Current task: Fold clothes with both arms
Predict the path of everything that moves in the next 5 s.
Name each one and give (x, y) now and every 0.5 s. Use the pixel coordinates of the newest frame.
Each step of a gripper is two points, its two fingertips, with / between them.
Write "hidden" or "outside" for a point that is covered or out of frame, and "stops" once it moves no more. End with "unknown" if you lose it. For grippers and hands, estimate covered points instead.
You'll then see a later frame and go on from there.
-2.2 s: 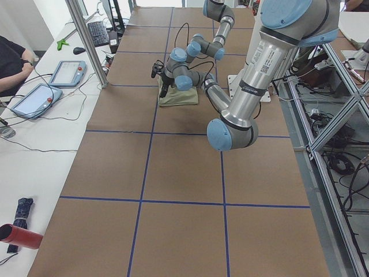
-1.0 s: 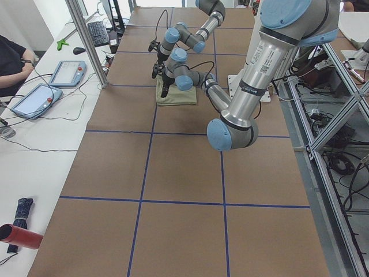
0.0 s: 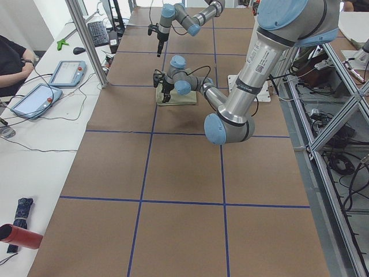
robot's left gripper: (161, 100)/(160, 93) (163, 100)/(162, 95) (164, 100)/(163, 95) (164, 101)/(164, 96) (167, 102)/(167, 97) (168, 102)/(168, 100) (167, 103)/(167, 102) (161, 103)/(161, 103) (160, 103)/(160, 103) (159, 106)/(161, 100) (157, 116)/(163, 105)
robot's right gripper: (159, 57)/(161, 49) (159, 57)/(161, 49) (159, 57)/(161, 49) (160, 57)/(161, 50) (160, 57)/(162, 50) (160, 57)/(162, 50) (160, 57)/(162, 50) (160, 57)/(162, 50) (159, 56)/(161, 49) (157, 49)/(158, 42) (156, 28)/(155, 22)

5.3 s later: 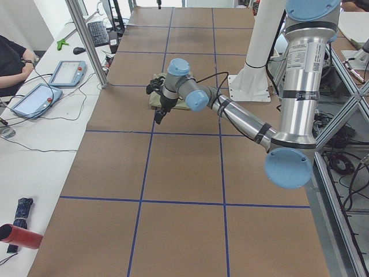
robot's left gripper: (158, 123)/(167, 112) (160, 156)/(166, 142) (163, 189)/(168, 171) (172, 193)/(176, 173) (168, 190)/(173, 170) stops
robot's right gripper: (160, 12)/(158, 6) (173, 4)/outside (178, 5)/(177, 0) (181, 5)/(180, 0) stops

